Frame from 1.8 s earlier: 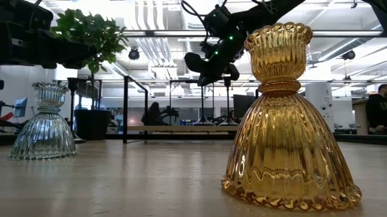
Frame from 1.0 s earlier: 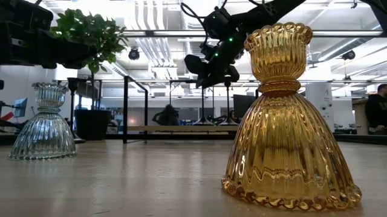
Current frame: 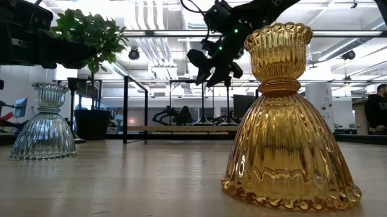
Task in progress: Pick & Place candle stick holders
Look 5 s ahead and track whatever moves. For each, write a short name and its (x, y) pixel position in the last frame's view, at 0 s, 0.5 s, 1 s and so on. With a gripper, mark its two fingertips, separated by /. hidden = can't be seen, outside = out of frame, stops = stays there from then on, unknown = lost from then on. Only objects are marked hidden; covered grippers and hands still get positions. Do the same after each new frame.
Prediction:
robot's left gripper: (94, 53)/(86, 51) (94, 53)/(86, 51) (94, 53)/(86, 51) (94, 53)/(86, 51) (94, 53)/(86, 51) (94, 53)/(86, 51) (94, 53)/(86, 51) (94, 53)/(86, 51) (94, 52)/(86, 50) (90, 7)/outside (73, 32)/(72, 24)
robot's right gripper: (196, 84)/(206, 86) (229, 44)/(236, 48) outside/(271, 5) (293, 34)/(293, 34) (305, 48)/(305, 48) (316, 49)/(316, 49) stops

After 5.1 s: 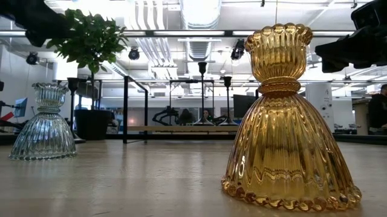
robot's left gripper: (74, 36)/(73, 27) (70, 63)/(73, 53) (53, 82)/(63, 77) (58, 90)/(73, 89) (56, 104)/(74, 106) (56, 111)/(71, 113) (66, 109)/(66, 109) (66, 108)/(67, 108) (65, 104)/(76, 103) (73, 90)/(85, 88) (68, 98)/(80, 99)

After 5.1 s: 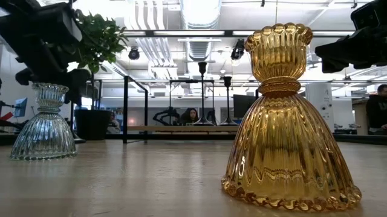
black metal candlestick holder: (73, 112) (73, 112) (73, 112) (75, 108) (83, 74) (97, 7) (181, 6) (193, 37) (184, 51) (175, 70) (171, 87)
robot's left gripper: (67, 99)/(79, 100) (72, 98)/(85, 98) (77, 102)/(79, 102) (80, 99)/(81, 99) (90, 64)/(91, 64) outside outside (190, 19)/(191, 18) (185, 38)/(186, 38) (173, 56)/(174, 56) (172, 78)/(173, 78)

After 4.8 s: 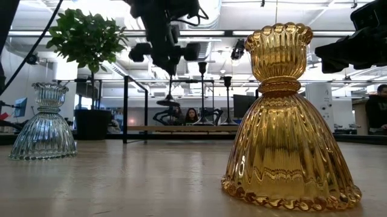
black metal candlestick holder: (171, 83) (171, 94) (178, 96) (177, 94) (175, 91) (173, 90) (172, 90) (175, 93) (176, 96) (175, 97) (176, 100)
robot's left gripper: (171, 70)/(172, 70) (173, 82)/(174, 82) (182, 84)/(182, 84) (175, 83)/(176, 83) (176, 80)/(177, 80) (173, 82)/(174, 82) (174, 79)/(175, 79) (179, 87)/(180, 87) (177, 89)/(178, 89) (178, 91)/(179, 91) (179, 92)/(179, 92)

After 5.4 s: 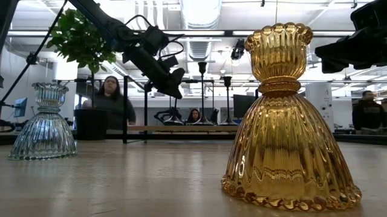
robot's left gripper: (178, 94)/(179, 94) (180, 97)/(181, 97) (179, 102)/(181, 101) (176, 104)/(181, 103) (175, 104)/(181, 104) (172, 103)/(177, 102) (172, 102)/(177, 102) (171, 98)/(177, 98) (171, 99)/(176, 98) (170, 98)/(175, 97) (169, 98)/(173, 99)

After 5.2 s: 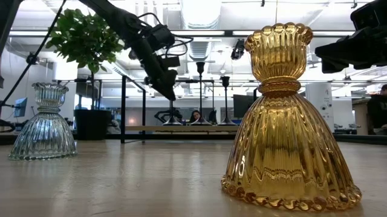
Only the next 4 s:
robot's left gripper: (170, 95)/(173, 96) (164, 97)/(168, 98) (165, 93)/(168, 94) (162, 93)/(165, 94) (159, 88)/(161, 91) (159, 73)/(161, 75) (153, 56)/(156, 57) (152, 37)/(156, 35) (151, 23)/(156, 18)

